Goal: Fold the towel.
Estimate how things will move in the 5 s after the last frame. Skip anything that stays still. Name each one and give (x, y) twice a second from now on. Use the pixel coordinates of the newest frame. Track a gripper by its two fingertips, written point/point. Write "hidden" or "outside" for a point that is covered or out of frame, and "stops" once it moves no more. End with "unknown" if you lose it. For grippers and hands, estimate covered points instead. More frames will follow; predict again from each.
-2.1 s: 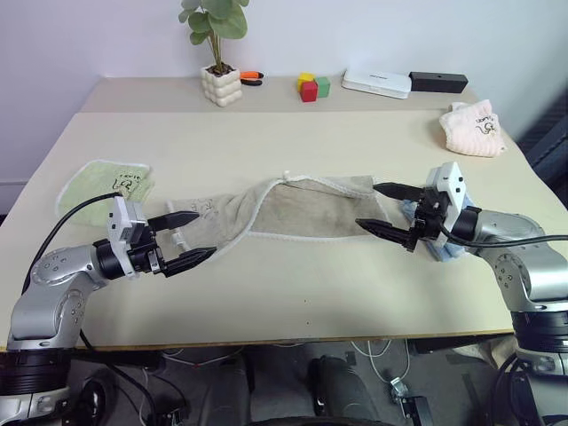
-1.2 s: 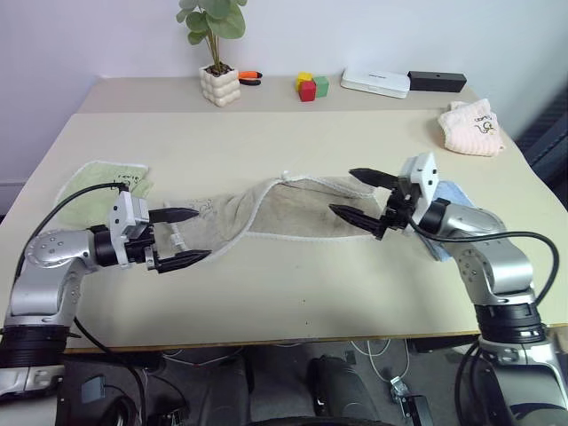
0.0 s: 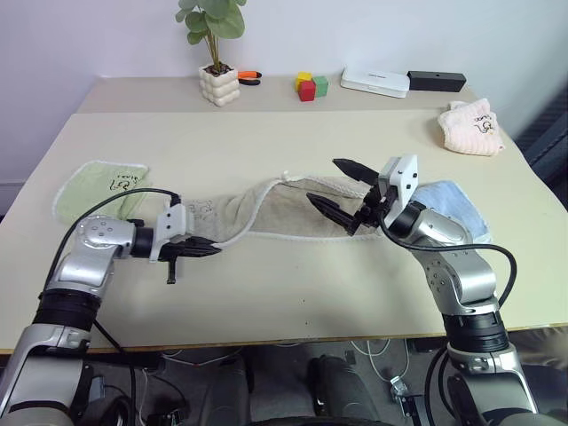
beige towel: (280, 213) (280, 210) (280, 210) (280, 210) (280, 210) (280, 210) (280, 211) (282, 208) (274, 174) (255, 139) (266, 207)
left gripper: (218, 243)/(222, 250) (191, 228)/(195, 234) (186, 237)/(191, 243) (183, 240)/(188, 246) (181, 240)/(185, 246) (182, 241)/(185, 247) (180, 238)/(185, 243) (170, 199)/(177, 203) (171, 117)/(177, 121) (149, 129)/(155, 134) (155, 227)/(160, 234)
right gripper: (332, 160)/(306, 193) (353, 167)/(331, 198) (358, 175)/(343, 205) (350, 189)/(343, 198) (351, 190)/(346, 201) (354, 186)/(347, 202) (359, 199)/(358, 205) (374, 197)/(373, 202) (363, 120)/(360, 125) (375, 149)/(373, 155) (391, 232)/(391, 239)

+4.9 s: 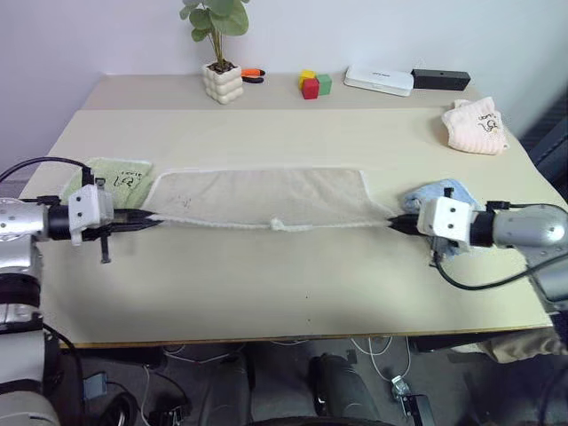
beige towel: (265, 197) (267, 246) (273, 247) (268, 242) (265, 238) (264, 236) stops
left gripper: (158, 214)/(163, 221) (142, 280)/(147, 288) (148, 244)/(155, 251) (160, 227)/(166, 234) (169, 222)/(175, 229) (168, 212)/(174, 219) (168, 208)/(175, 214) (168, 203)/(176, 213) (167, 197)/(178, 211) (166, 190)/(180, 209) (189, 153)/(199, 157)
right gripper: (388, 219)/(388, 226) (406, 282)/(404, 289) (408, 260)/(406, 267) (388, 233)/(386, 239) (370, 211)/(368, 217) (372, 207)/(371, 211) (373, 203)/(372, 207) (371, 194)/(368, 206) (368, 184)/(363, 207) (365, 173)/(357, 208) (323, 160)/(318, 170)

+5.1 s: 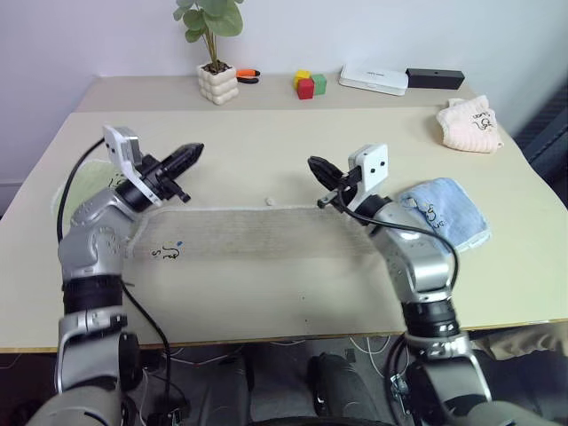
beige towel: (263, 232) (263, 232) (263, 232) (263, 232) (263, 232) (263, 232) (267, 231) (284, 231) (274, 233) (266, 233) (256, 234)
left gripper: (195, 145)/(204, 144) (224, 193)/(231, 190) (184, 205)/(189, 202) (183, 196)/(204, 199) (204, 192)/(217, 217) (210, 200)/(216, 232) (203, 200)/(211, 234) (198, 196)/(208, 229) (192, 192)/(203, 224) (183, 200)/(195, 233) (169, 209)/(185, 244)
right gripper: (312, 157)/(308, 160) (326, 200)/(320, 204) (359, 207)/(353, 211) (380, 194)/(356, 197) (373, 224)/(380, 239) (376, 238)/(385, 264) (375, 233)/(376, 248) (384, 231)/(386, 238) (334, 225)/(335, 232) (289, 239)/(287, 241) (278, 244)/(275, 247)

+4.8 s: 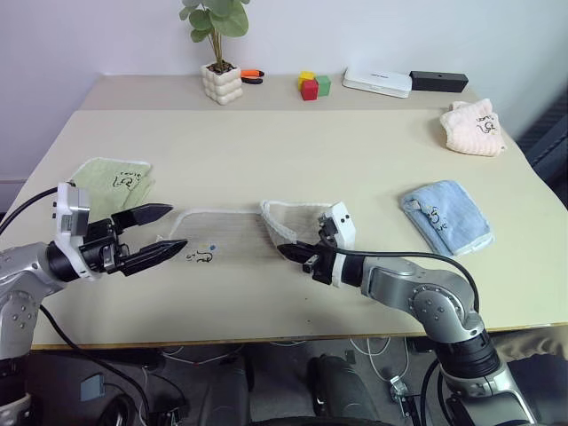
left gripper: (173, 207)/(188, 241) (162, 212)/(180, 247) (168, 209)/(186, 243) (220, 178)/(231, 193) (288, 185)/(293, 185) (275, 199)/(281, 200) (259, 210)/(265, 211) (231, 210)/(253, 210) (195, 233)/(210, 232) (178, 247)/(177, 267) (178, 234)/(178, 266)
right gripper: (280, 244)/(277, 247) (275, 245)/(272, 248) (284, 235)/(259, 250) (304, 186)/(296, 190) (313, 196)/(308, 199) (318, 200)/(313, 201) (314, 202)/(310, 201) (314, 173)/(297, 196) (307, 165)/(286, 198) (301, 168)/(280, 202) (303, 170)/(282, 204)

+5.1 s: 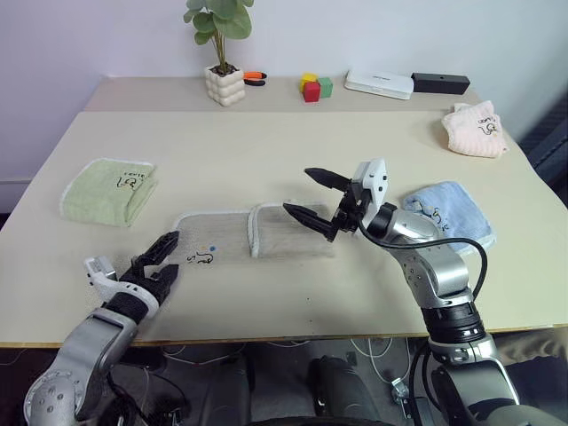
beige towel: (250, 234) (251, 233) (262, 227) (274, 224) (281, 227) (286, 229) stops
left gripper: (178, 232)/(178, 264) (178, 244)/(178, 253) (209, 209)/(211, 212) (257, 213)/(264, 220) (290, 231)/(304, 244) (316, 247)/(335, 267) (272, 184)/(281, 185) (271, 193)/(277, 193) (274, 201)/(280, 200) (264, 201)/(269, 201) (239, 185)/(264, 196)
right gripper: (304, 170)/(283, 204) (311, 172)/(288, 207) (357, 186)/(337, 225) (370, 188)/(348, 226) (377, 188)/(353, 226) (382, 183)/(356, 219) (364, 156)/(355, 162) (316, 184)/(311, 185) (314, 206)/(308, 209) (320, 209)/(315, 212) (357, 185)/(327, 188)

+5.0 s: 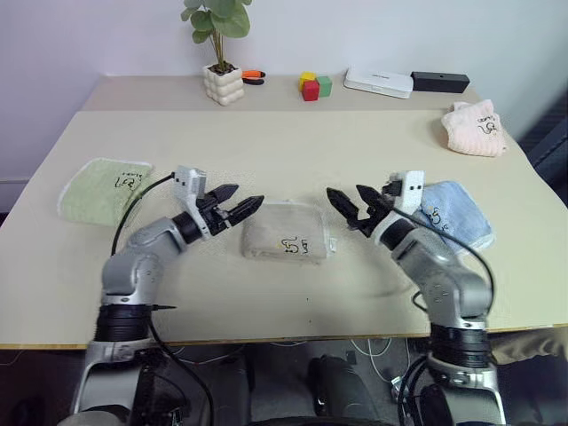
beige towel: (286, 231) (286, 231) (284, 231) (274, 232) (338, 184) (436, 168) (462, 190) (454, 196) (456, 201) (457, 205) (457, 207)
left gripper: (239, 185)/(264, 196) (222, 204)/(229, 231) (219, 199)/(225, 234) (217, 199)/(226, 235) (215, 187)/(226, 223) (224, 173)/(234, 211) (237, 172)/(244, 209) (238, 174)/(246, 211) (240, 176)/(249, 213) (248, 178)/(256, 214) (252, 178)/(259, 215)
right gripper: (357, 185)/(327, 188) (326, 229)/(332, 238) (305, 231)/(313, 241) (292, 234)/(295, 241) (355, 184)/(358, 192) (451, 167)/(452, 176) (475, 187)/(474, 196) (465, 199)/(464, 208) (483, 204)/(481, 213) (525, 198)/(520, 209) (536, 177)/(531, 188)

